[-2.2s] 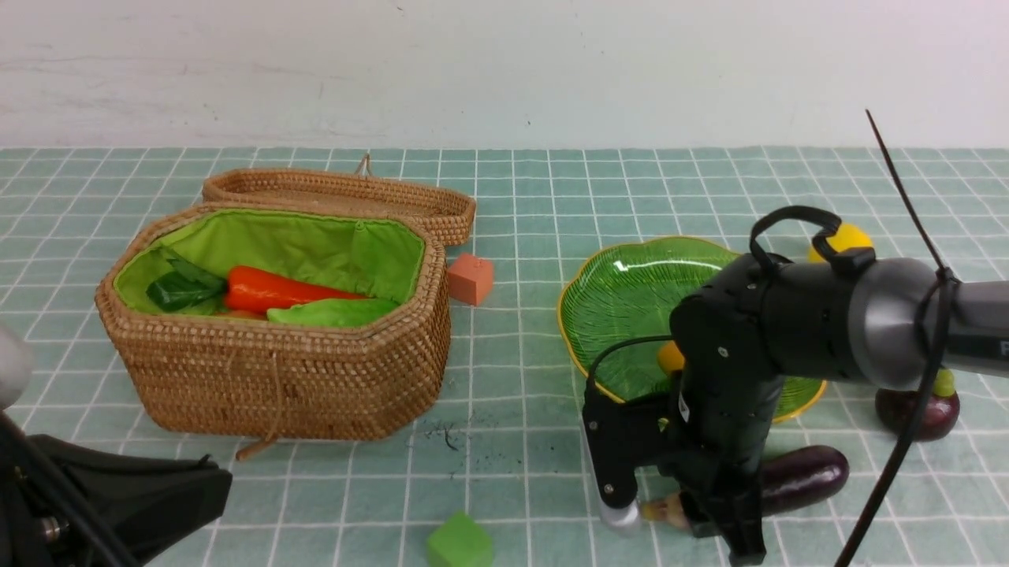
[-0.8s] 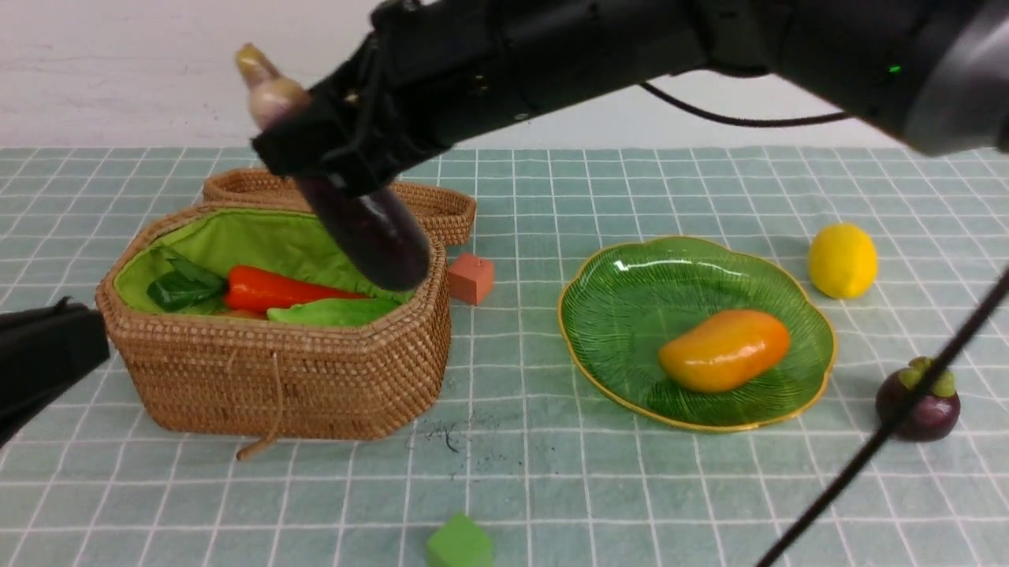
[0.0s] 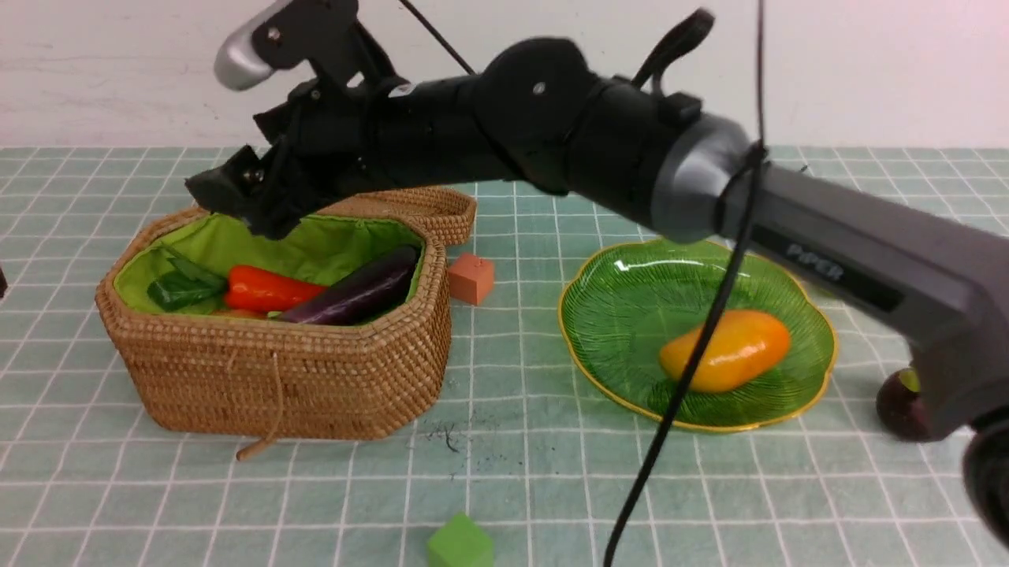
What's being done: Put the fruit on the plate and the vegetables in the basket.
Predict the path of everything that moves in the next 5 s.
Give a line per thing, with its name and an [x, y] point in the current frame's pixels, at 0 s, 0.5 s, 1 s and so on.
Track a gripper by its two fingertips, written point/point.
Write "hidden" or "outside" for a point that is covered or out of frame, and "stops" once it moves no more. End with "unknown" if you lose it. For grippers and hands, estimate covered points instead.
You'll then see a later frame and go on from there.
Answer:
dark purple mangosteen: [918, 402] [918, 402] [915, 402] [913, 402] [893, 389] [802, 324] [659, 271] [626, 309] [661, 280] [650, 284] [645, 286]
yellow lemon: hidden [842, 261] [842, 261] [842, 261] [842, 261] [842, 261] [842, 261] [842, 261] [842, 261] [845, 263] [822, 268]
robot's left gripper: outside [168, 414]/[168, 414] [220, 471]/[220, 471] [220, 473]/[220, 473] [221, 480]/[221, 480] [221, 477]/[221, 477] [206, 403]/[206, 403] [206, 403]/[206, 403] [184, 340]/[184, 340] stops
robot's right gripper: [200, 185]/[264, 125] [668, 172]/[672, 171] [955, 365]/outside [870, 386]/[951, 393] [864, 413]/[933, 418] [887, 392]/[961, 396] [624, 279]/[678, 271] [652, 288]/[712, 274] [834, 228]/[896, 237] [801, 270]/[865, 278] [817, 261]/[875, 266]

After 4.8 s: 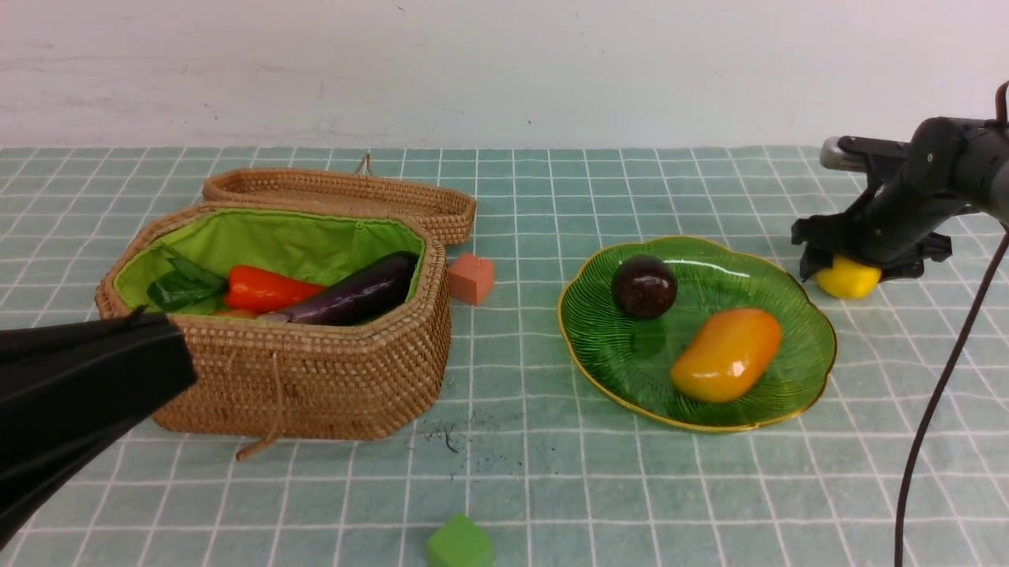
yellow lemon: [847, 265] [786, 274] [725, 283] [713, 290] stops
robot's left gripper: [185, 343]/[186, 344] [185, 344]/[186, 345] [184, 345]/[186, 347] [190, 420]/[190, 420] [204, 556]/[204, 556] outside outside outside outside [82, 488]/[82, 488] outside
robot's right gripper: [804, 273]/[860, 279] [742, 240]/[799, 241] [692, 275]/[757, 269] [812, 238]/[837, 234] outside outside outside outside stops

